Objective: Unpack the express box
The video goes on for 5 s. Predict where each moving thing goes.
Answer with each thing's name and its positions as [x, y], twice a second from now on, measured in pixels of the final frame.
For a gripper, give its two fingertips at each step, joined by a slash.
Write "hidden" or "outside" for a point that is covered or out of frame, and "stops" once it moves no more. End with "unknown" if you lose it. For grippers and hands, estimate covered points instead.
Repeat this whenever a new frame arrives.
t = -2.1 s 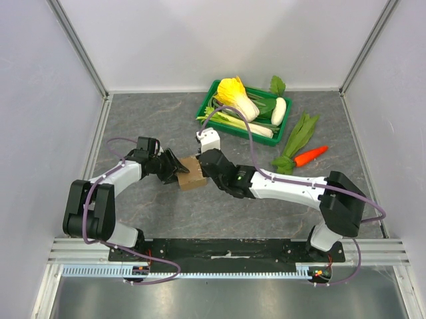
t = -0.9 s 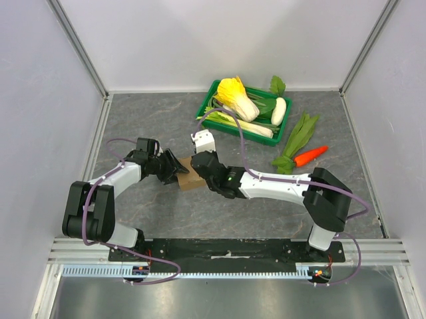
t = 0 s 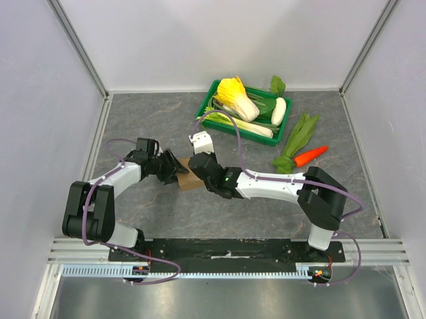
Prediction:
robot's right gripper: [202, 159]/[202, 158] [203, 158]/[204, 158] [202, 159]/[203, 158] [202, 159]/[202, 159] [200, 160]/[201, 160] [202, 162]/[202, 161] [205, 166]/[205, 166] [207, 170]/[208, 170] [210, 175]/[211, 175] [210, 175]/[211, 174] [211, 163]/[212, 163]

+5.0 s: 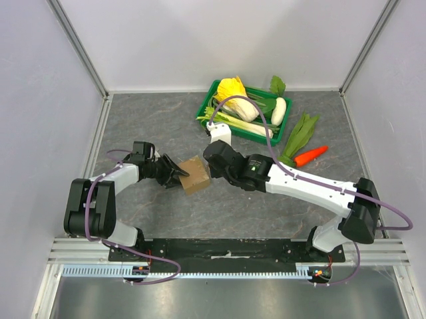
small brown cardboard box: [194, 175] [192, 173] [191, 173] [196, 172] [201, 163] [203, 157] [203, 157] [200, 159] [200, 159] [199, 161] [196, 167]
yellow utility knife: hidden hidden [194, 148] [205, 153] [220, 164] hidden hidden hidden hidden hidden hidden
robot's left gripper: [182, 182]/[187, 175] [176, 170]/[181, 164] [192, 201]/[193, 200] [193, 194]/[193, 194] [192, 175]/[192, 175] [188, 167]/[188, 166] [185, 169]/[185, 169] [181, 171]/[182, 171] [173, 168]/[174, 167] [175, 168]/[176, 167] [180, 161]/[181, 160]
robot's right gripper: [212, 163]/[213, 162] [208, 144]/[209, 144] [195, 144]/[195, 144] [203, 153]/[204, 153] [220, 160]/[221, 160] [229, 154]/[229, 153] [222, 142]/[223, 142] [221, 152]/[222, 151] [226, 153]/[226, 153] [217, 144]/[218, 144] [211, 161]/[211, 161]

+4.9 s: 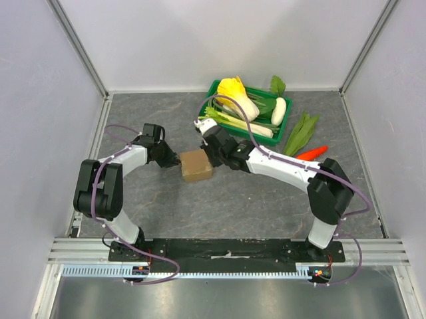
small brown cardboard box: [196, 165] [196, 175] [196, 175] [197, 175] [198, 175] [198, 175] [198, 175] [198, 174] [201, 172] stops
yellow utility knife: hidden hidden [210, 176] [200, 175] [193, 174] [192, 174] [191, 174] [192, 174] [197, 175] [198, 175] hidden
robot's left gripper: [179, 162]/[180, 161] [193, 157]/[195, 156] [181, 149]/[189, 144] [181, 167]/[188, 163] [183, 166]/[189, 163] [183, 166]/[188, 163] stops
robot's right gripper: [211, 158]/[212, 157] [206, 179]/[206, 179] [211, 172]/[211, 172] [198, 172]/[198, 172] [192, 172]/[193, 171] [192, 171]/[193, 171] [192, 171]/[192, 171] [193, 171]/[194, 171] [197, 174]/[197, 174] [199, 175]/[200, 175] [200, 180]/[201, 180]

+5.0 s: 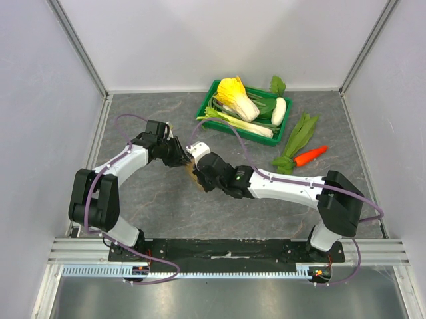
robot's left gripper: [186, 164]/[189, 162] [186, 164]/[189, 162] [186, 161]/[191, 159] [179, 152]/[191, 147] [175, 175]/[182, 171] [184, 163]/[190, 160] [169, 166]/[174, 163] [180, 184]/[183, 182] [185, 174]/[188, 172] [175, 156]/[184, 151] [176, 181]/[188, 175]
robot's right gripper: [200, 180]/[201, 180] [203, 179]/[203, 178] [213, 164]/[213, 163] [227, 155]/[228, 155] [219, 168]/[220, 167] [213, 177]/[214, 177] [224, 155]/[225, 155] [217, 153]/[217, 152] [217, 166]/[218, 165] [220, 156]/[221, 156] [218, 146]/[219, 146]

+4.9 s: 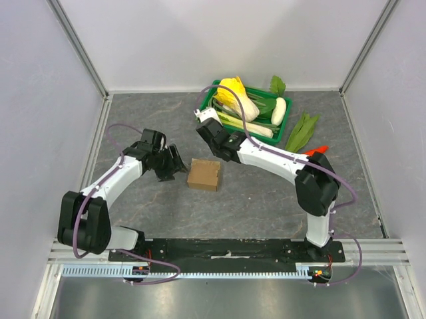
small brown cardboard box: [204, 175] [207, 176] [211, 178] [211, 178] [210, 178] [208, 178] [199, 179] [196, 179] [196, 179] [196, 179] hidden
yellow utility knife: hidden hidden hidden hidden hidden hidden [213, 163] [212, 161] [195, 167] hidden hidden
robot's left gripper: [175, 177]/[187, 171] [186, 193]/[197, 186] [197, 176]/[205, 170] [194, 178]/[203, 172] [199, 180]/[200, 179] [194, 182]/[195, 181] [189, 193]/[189, 193] [184, 193]/[185, 192] [160, 160]/[170, 152] [176, 157]/[186, 150] [181, 161]/[190, 154]
robot's right gripper: [220, 144]/[220, 143] [221, 163]/[222, 163] [225, 168]/[226, 168] [226, 169]/[227, 168] [226, 168]/[226, 168] [221, 163]/[222, 163] [214, 160]/[214, 160] [214, 157]/[215, 157] [193, 167]/[194, 167] [184, 186]/[185, 185] [192, 184]/[193, 183]

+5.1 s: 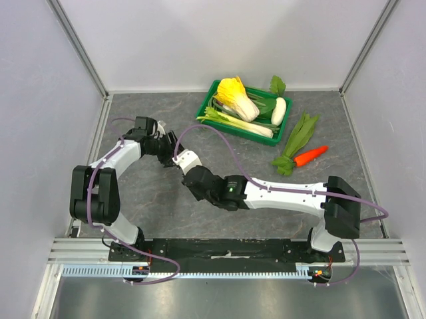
small brown cardboard box: hidden hidden [216, 171] [223, 168] stops
robot's left gripper: [182, 163]/[191, 156] [188, 173]/[195, 165] [189, 174]/[195, 167] [200, 155]/[209, 152] [215, 151]/[228, 159] [219, 154]/[229, 167] [222, 158]/[230, 172] [223, 161]/[228, 173] stops
robot's right gripper: [193, 183]/[194, 183] [208, 184]/[209, 183] [225, 177]/[226, 177] [240, 170]/[241, 170] [252, 160]/[253, 160] [257, 158]/[258, 158] [257, 159]/[258, 159] [252, 160]/[253, 160] stops

